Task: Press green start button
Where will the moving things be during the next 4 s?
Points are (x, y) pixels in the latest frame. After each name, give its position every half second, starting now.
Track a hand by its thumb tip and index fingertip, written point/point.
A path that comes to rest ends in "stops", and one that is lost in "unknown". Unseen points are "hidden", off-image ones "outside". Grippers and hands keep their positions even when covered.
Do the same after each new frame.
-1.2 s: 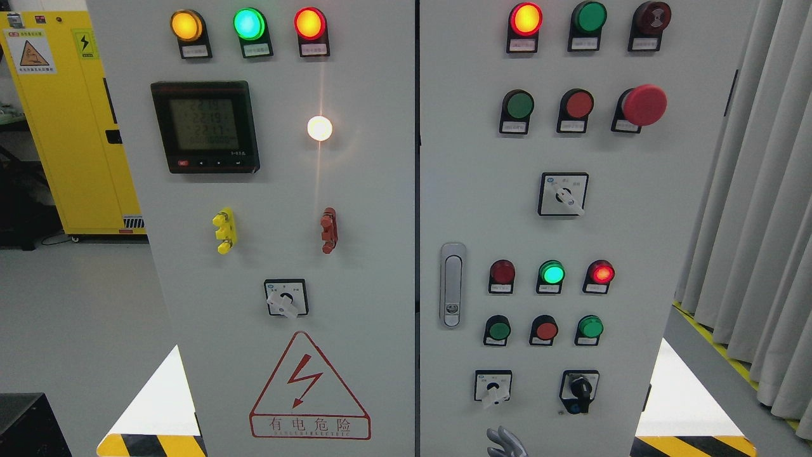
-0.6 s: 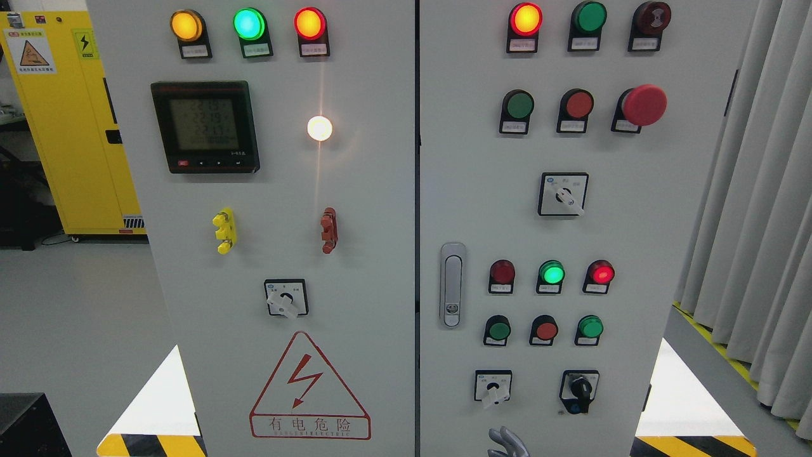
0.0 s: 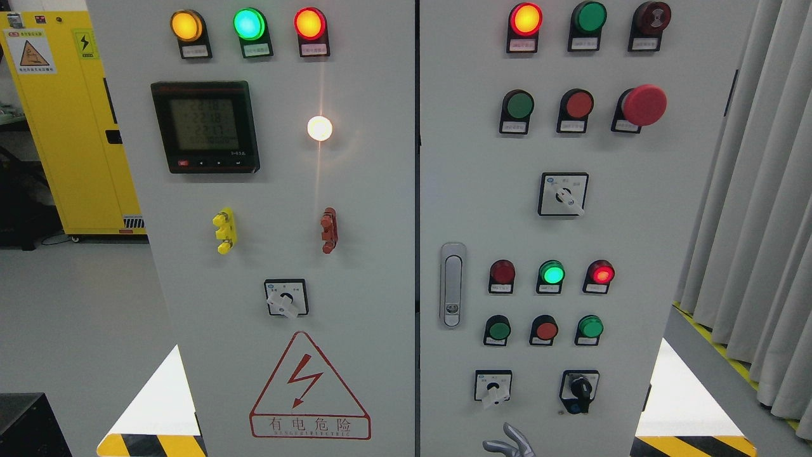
gray robot hand: (485, 447)/(505, 424) (497, 450)/(502, 401) (502, 425)/(497, 365) (500, 405)/(496, 344) (501, 396)/(497, 338) (501, 390)/(498, 334) (502, 389)/(501, 333) (511, 387)/(505, 330) (512, 412)/(520, 349)

